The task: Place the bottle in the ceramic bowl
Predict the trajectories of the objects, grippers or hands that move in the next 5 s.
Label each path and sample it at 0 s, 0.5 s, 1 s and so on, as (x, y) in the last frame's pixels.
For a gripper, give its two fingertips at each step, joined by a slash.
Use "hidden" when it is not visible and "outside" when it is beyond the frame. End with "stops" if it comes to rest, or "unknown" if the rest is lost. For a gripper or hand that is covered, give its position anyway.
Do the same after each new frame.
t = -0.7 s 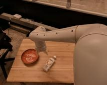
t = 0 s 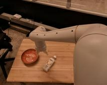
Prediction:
white plastic bottle: (49, 64) (49, 64) (49, 64) (49, 64) (49, 64) (49, 64) (49, 64) (49, 64) (49, 64) (48, 64) (47, 62)
robot's right gripper: (38, 56)/(48, 55) (38, 56)/(48, 55) (38, 56)/(48, 55) (38, 56)/(48, 55) (41, 59)/(51, 59) (44, 60)/(53, 61) (45, 61)/(54, 62) (46, 62)/(55, 63) (46, 63)/(55, 64) (48, 63)/(51, 63) (49, 61)/(50, 61)

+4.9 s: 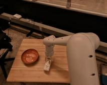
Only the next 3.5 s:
white plastic bottle: (48, 63) (45, 58) (41, 53) (37, 51) (34, 50) (32, 50) (31, 52) (29, 55)
robot's right gripper: (49, 61)/(50, 61) (47, 57)/(48, 57) (42, 52)/(43, 52) (38, 50)/(38, 50) (32, 50)/(36, 48) (26, 51)/(36, 47) stops

